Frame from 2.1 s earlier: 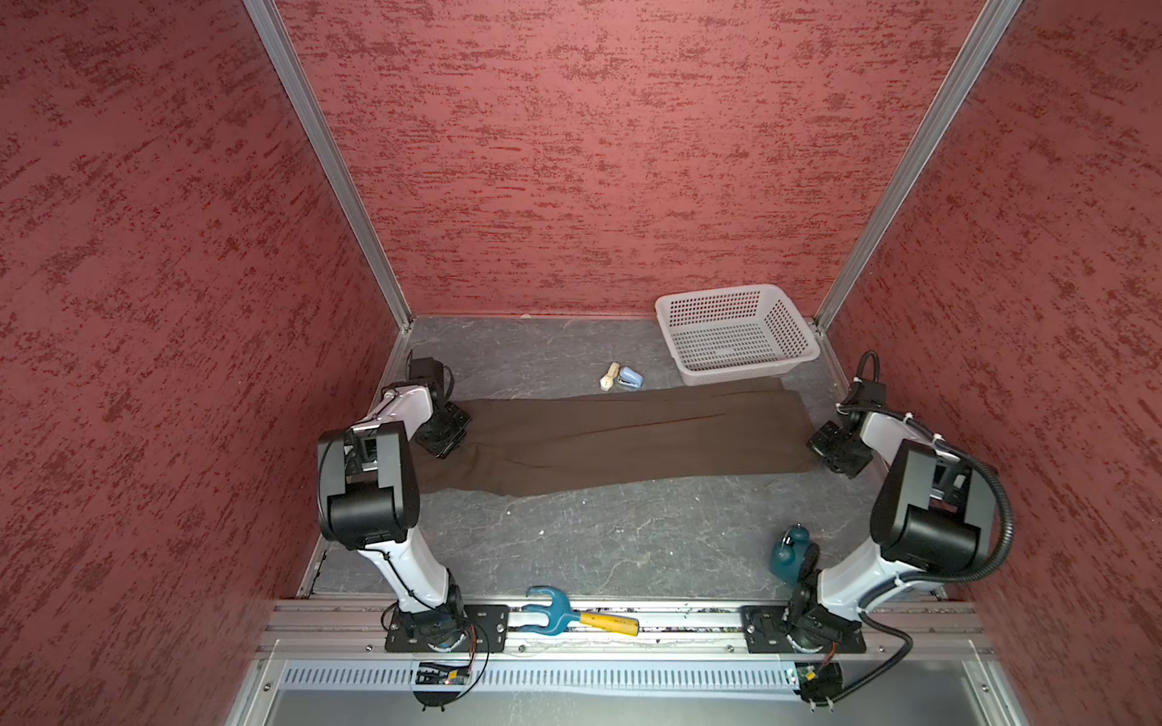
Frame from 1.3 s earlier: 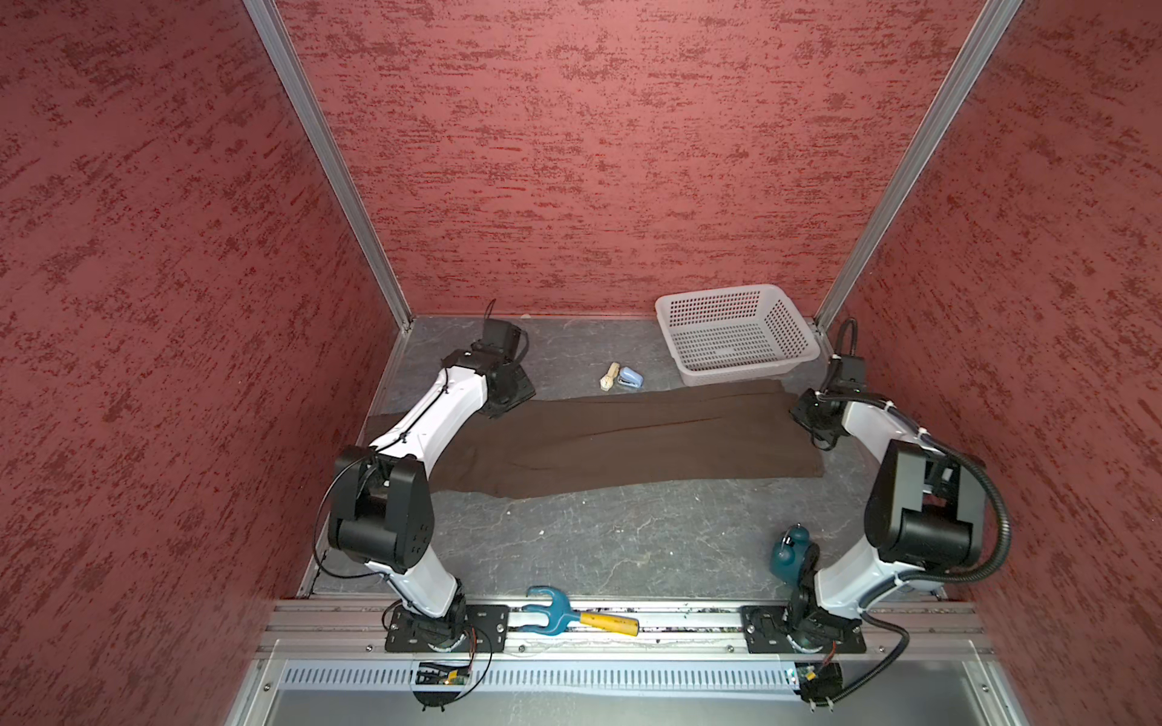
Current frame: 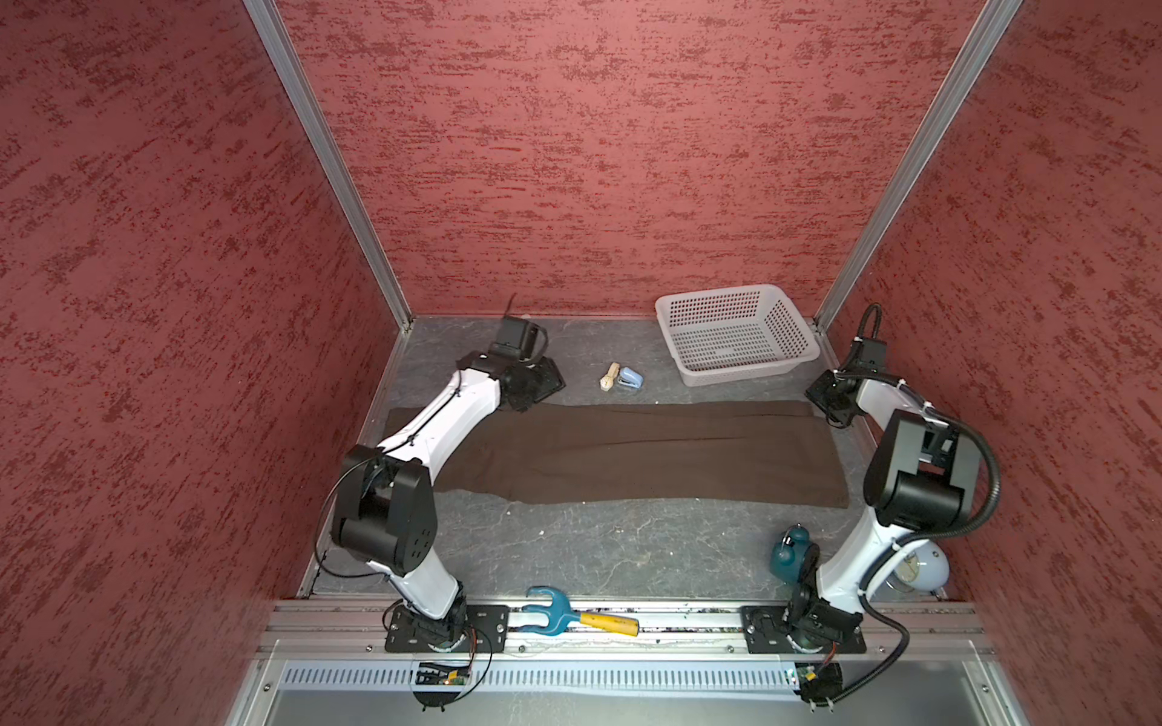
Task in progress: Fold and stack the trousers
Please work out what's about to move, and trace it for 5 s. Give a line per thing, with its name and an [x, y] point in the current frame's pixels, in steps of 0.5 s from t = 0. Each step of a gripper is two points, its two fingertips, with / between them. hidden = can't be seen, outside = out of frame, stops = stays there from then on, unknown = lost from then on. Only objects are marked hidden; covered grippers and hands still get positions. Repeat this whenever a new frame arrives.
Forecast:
robot's left gripper: [538, 396]/[562, 382] [460, 424]/[481, 404] [441, 439]/[459, 419] [441, 439]/[456, 423] [449, 418]/[468, 402] [543, 401]/[564, 394] [555, 406]/[572, 400] [565, 410]/[565, 410] [565, 409]/[566, 409] [566, 411]/[566, 411] [562, 397]/[562, 397]
robot's right gripper: [811, 394]/[825, 407] [804, 403]/[814, 412] [817, 407]/[818, 408] [820, 407]/[835, 419] [840, 401]/[859, 417] [840, 417]/[858, 432] [836, 418]/[854, 433] [835, 420]/[853, 435] [828, 426]/[848, 442] [831, 418]/[832, 420] [852, 394]/[854, 396]

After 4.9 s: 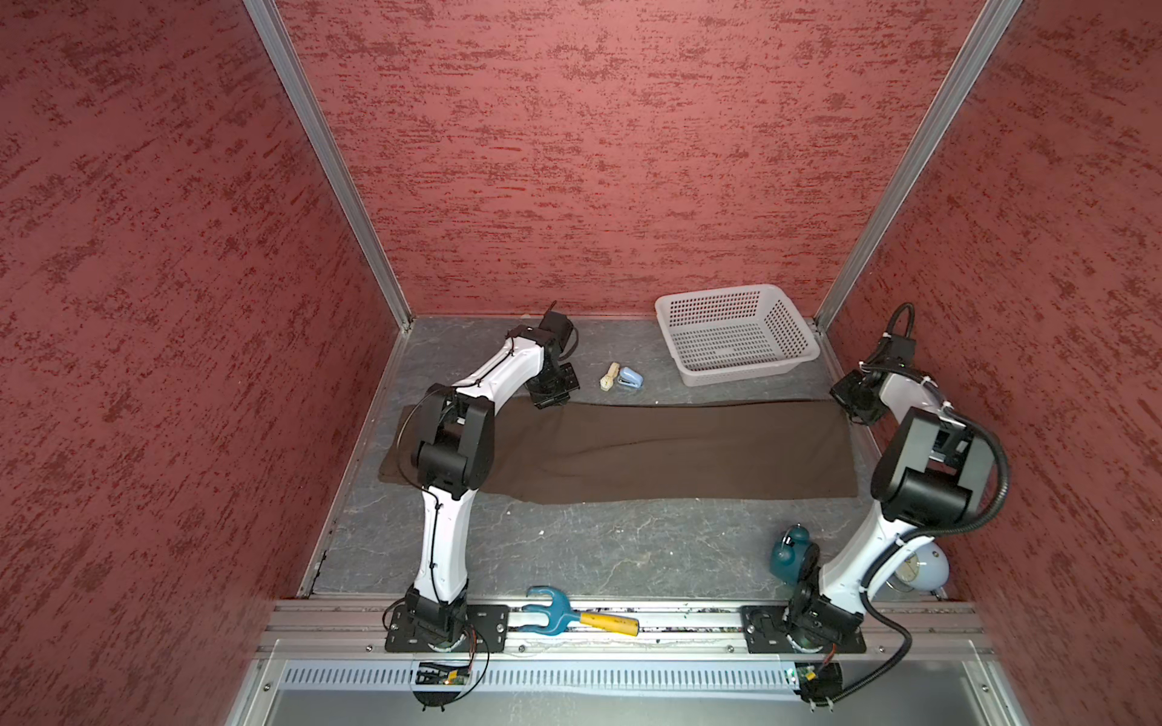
brown trousers: [621, 450] [623, 442] [622, 444] [621, 445] [621, 445] [617, 444] [610, 443] [598, 444] [580, 446] [569, 446] [566, 448]
robot's left gripper: [563, 402]/[563, 402] [558, 393]/[558, 392] [558, 399]/[564, 396] [520, 391]/[541, 379] [587, 402]/[597, 398] [700, 436]/[710, 437] [705, 441]/[712, 442] [635, 423]/[637, 423] [598, 453]/[598, 453] [600, 451]/[601, 450] [598, 448]/[605, 445]
robot's right gripper: [845, 403]/[846, 405] [848, 396]/[849, 398] [836, 397]/[838, 400] [838, 394]/[856, 413] [816, 443]/[838, 463] [804, 452]/[829, 476] [821, 446]/[822, 448] [774, 397]/[776, 398] [672, 410]/[674, 409] [633, 439]/[635, 438] [625, 460]/[627, 460]

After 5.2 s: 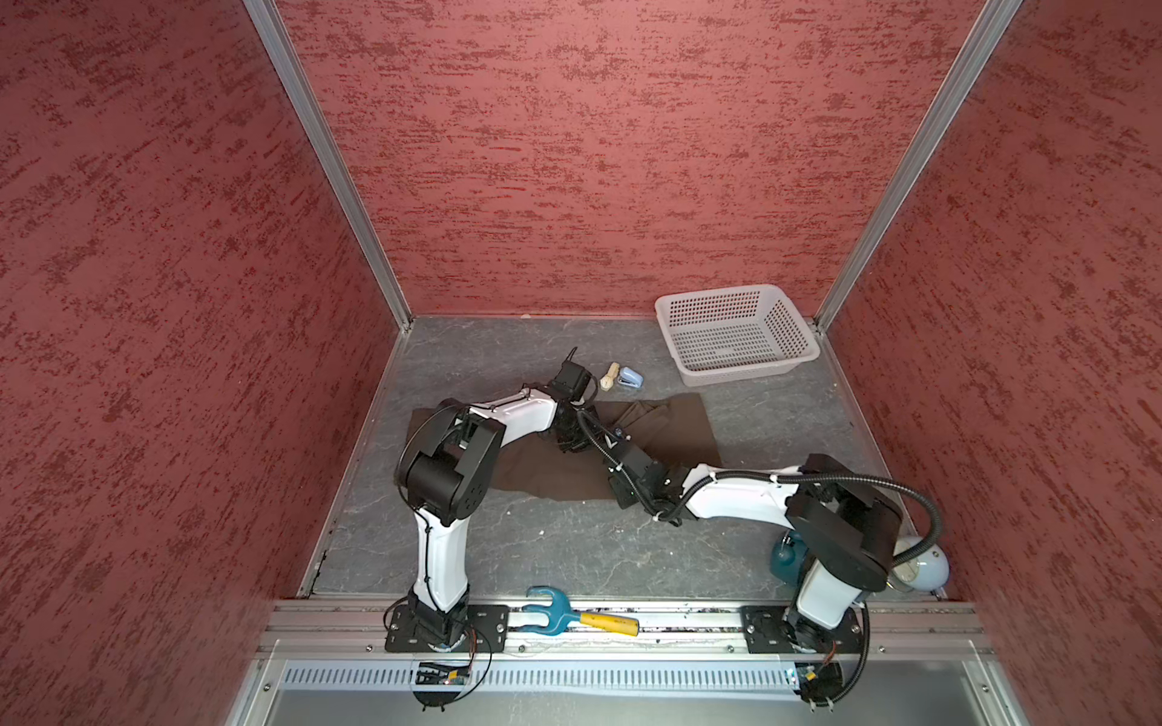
robot's left gripper: [595, 445]/[603, 441] [587, 434]/[604, 426] [628, 426]/[649, 425] [616, 441]/[634, 442] [601, 451]/[602, 451] [550, 478]/[570, 470] [552, 478]/[571, 470] [576, 483]/[577, 483] [537, 517]/[556, 509] [534, 464]/[554, 452] [568, 456]/[586, 447]
robot's right gripper: [622, 476]/[624, 475] [603, 470]/[628, 454] [696, 420]/[713, 422] [694, 432]/[708, 436] [693, 442]/[707, 447] [684, 450]/[702, 455] stops

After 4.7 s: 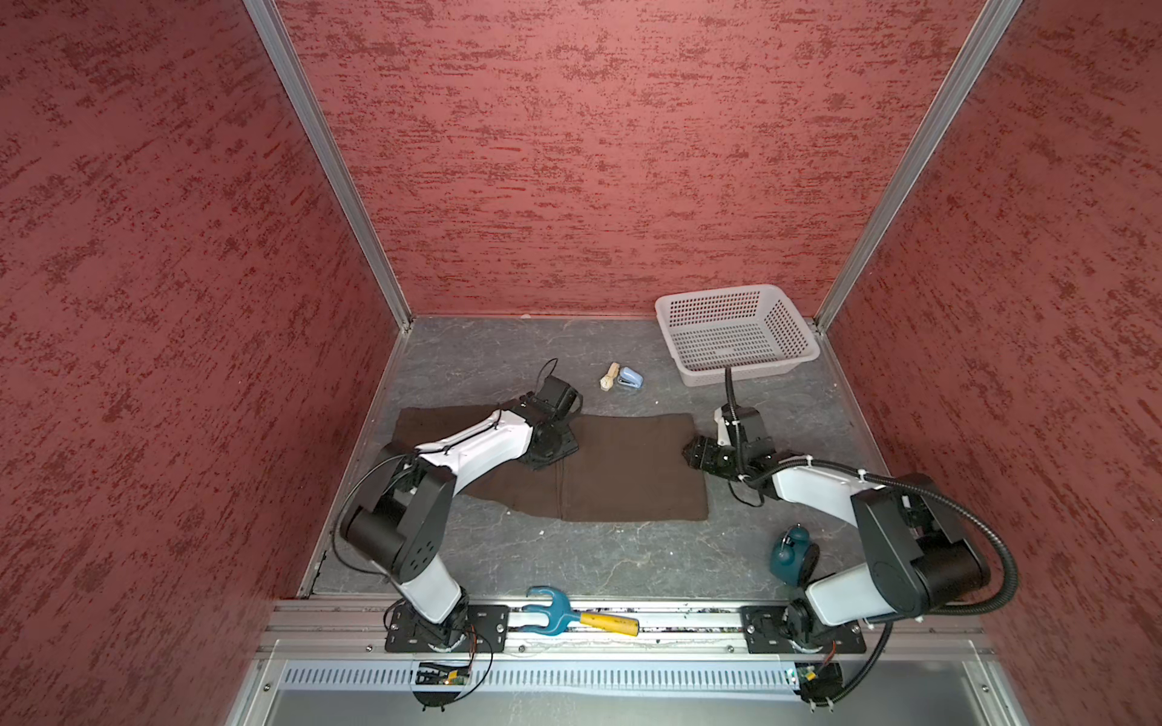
brown trousers: [550, 463] [552, 465] [635, 446] [686, 436] [663, 435] [646, 438] [634, 443] [625, 446] stops
robot's left gripper: [549, 458]/[569, 447] [568, 455]/[586, 446] [530, 414]/[550, 401] [519, 458]/[537, 445] [541, 457]/[559, 445] [546, 459]/[563, 449] [550, 458]/[566, 448] [553, 458]/[569, 448] [530, 457]/[547, 444] [535, 460]/[555, 447] [561, 458]/[562, 458]
robot's right gripper: [683, 452]/[709, 460] [691, 463]/[694, 464] [766, 420]/[767, 420] [801, 389]/[802, 391] [716, 367]/[718, 368] [631, 390]/[632, 390] [593, 415]/[594, 416] [569, 422]/[571, 422] [588, 393]/[599, 396] [673, 394]/[684, 399] [691, 439]/[705, 444]

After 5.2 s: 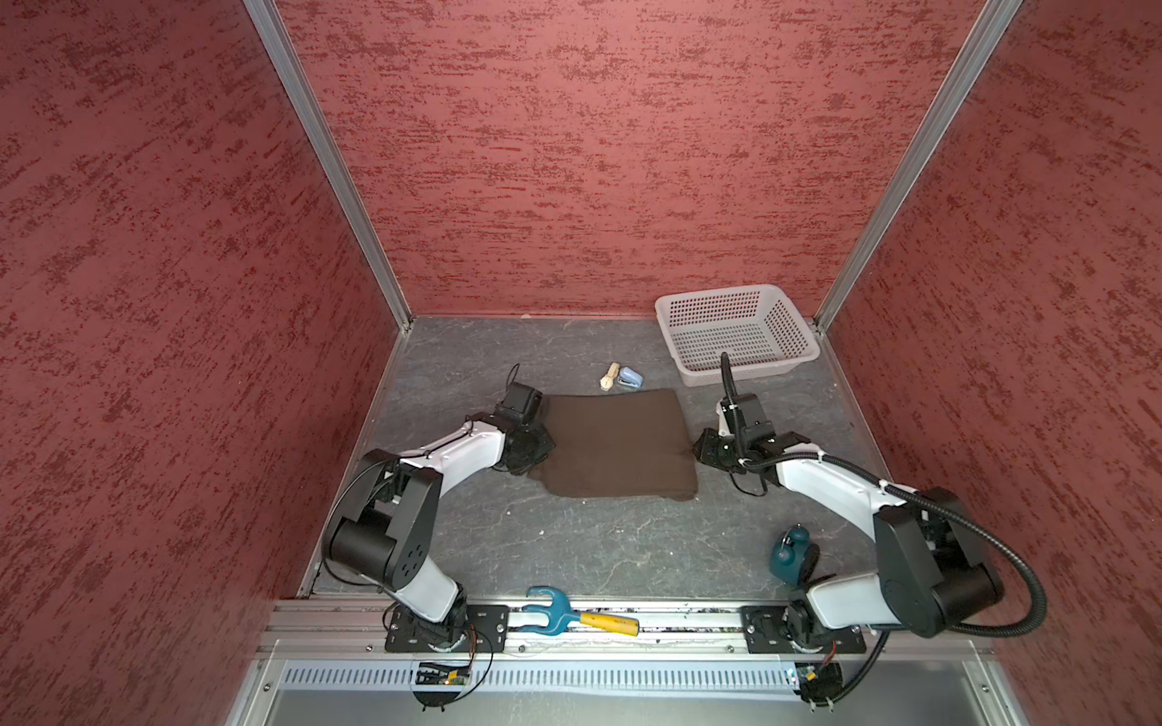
brown trousers: [616, 445] [539, 441] [531, 439] [529, 439] [507, 412] [490, 384] [489, 380] [488, 379] [486, 368] stops
robot's left gripper: [543, 455]/[543, 454] [459, 450]/[468, 439] [505, 435]/[526, 424] [537, 483]/[560, 474] [512, 455]/[529, 441] [500, 419]/[515, 406] [487, 432]/[505, 418] [455, 446]/[468, 430] [454, 418]/[466, 402] [449, 393]/[459, 377] [485, 397]/[498, 380]
robot's right gripper: [693, 449]/[706, 453] [664, 464]/[676, 467] [667, 433]/[681, 435] [677, 404]/[696, 406] [643, 430]/[658, 430] [597, 418]/[610, 418] [616, 410]/[630, 409] [640, 409]/[656, 409] [645, 409]/[662, 409] [650, 408]/[666, 409] [670, 398]/[688, 399]

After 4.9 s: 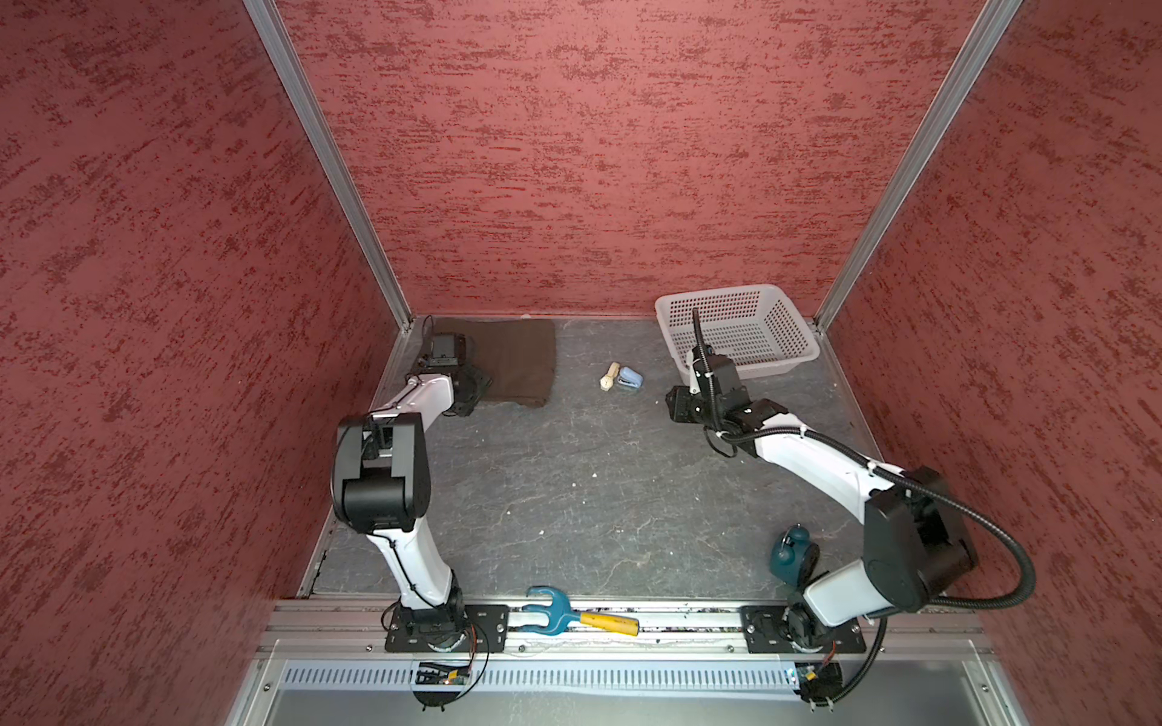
robot's left gripper: [472, 400]/[485, 383] [506, 399]/[519, 385] [497, 386]/[509, 372] [473, 338]/[500, 320] [423, 429]/[457, 395] [420, 440]/[455, 406] [422, 435]/[462, 407] [415, 439]/[454, 413] [414, 439]/[455, 416] [438, 406]/[481, 395] [445, 403]/[487, 397]
robot's right gripper: [668, 398]/[685, 399] [679, 403]/[697, 405] [684, 401]/[702, 403] [715, 368]/[764, 370] [784, 395]/[840, 410] [797, 395]/[849, 420] [790, 399]/[837, 424] [787, 423]/[835, 446] [794, 428]/[840, 453] [801, 414]/[845, 441] [767, 428]/[813, 440]

